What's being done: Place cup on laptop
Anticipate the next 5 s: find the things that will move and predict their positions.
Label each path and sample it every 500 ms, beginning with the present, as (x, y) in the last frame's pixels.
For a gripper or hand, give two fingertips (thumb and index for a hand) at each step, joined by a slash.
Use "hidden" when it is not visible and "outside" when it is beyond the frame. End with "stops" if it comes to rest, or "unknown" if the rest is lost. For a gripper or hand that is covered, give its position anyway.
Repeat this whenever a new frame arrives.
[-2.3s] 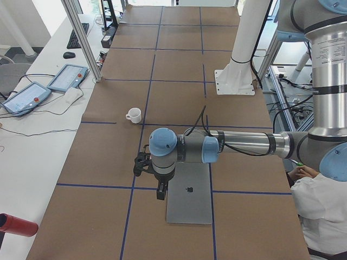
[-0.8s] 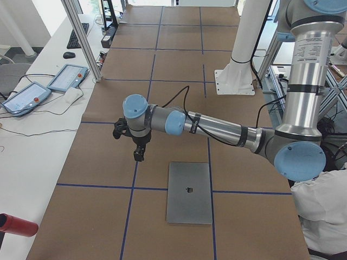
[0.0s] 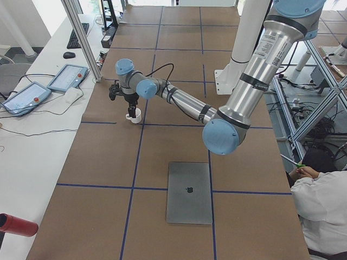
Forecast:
white cup: (134, 115) (135, 115) (135, 115) (135, 115) (137, 116) (139, 115) (137, 112) (141, 125) (148, 143) (160, 162) (176, 176)
hand on the left: (297, 170)/(294, 168) (301, 173)/(298, 171) (305, 177)/(302, 175) (308, 181)/(305, 178) (310, 181)/(307, 179) stops
hand on the right: (299, 168)/(297, 172) (307, 173)/(303, 176) (314, 177)/(308, 181) (321, 180)/(313, 184) (319, 180)/(312, 184) (320, 180)/(313, 184) outside outside outside outside outside
robot's left gripper: (134, 118)/(136, 105) (130, 118)/(131, 106) (128, 119)/(129, 108) (129, 123)/(130, 113) (131, 123)/(131, 115) (132, 120)/(133, 118) (130, 118)/(130, 116) (122, 120)/(122, 118) (124, 139)/(125, 136) (149, 167)/(150, 164) (168, 183)/(168, 180)

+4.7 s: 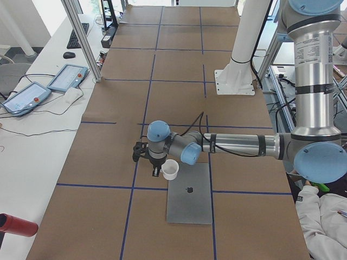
white cup: (170, 170) (180, 179) (189, 188) stops
robot's left gripper: (158, 174)/(158, 171) (171, 188)/(171, 185) (175, 192)/(175, 189) (178, 188)/(178, 185) (178, 190)/(178, 187) (179, 191)/(179, 188) (178, 192)/(178, 186) (175, 195)/(177, 178) (170, 200)/(174, 182) (164, 194)/(170, 175) (169, 193)/(174, 173)

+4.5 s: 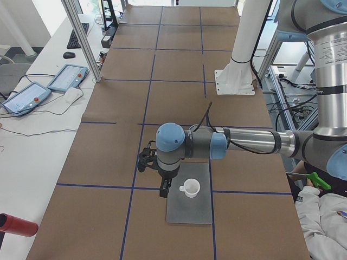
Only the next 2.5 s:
robot's left gripper: (165, 194)/(170, 174) (170, 194)/(174, 173) (173, 197)/(176, 177) stops

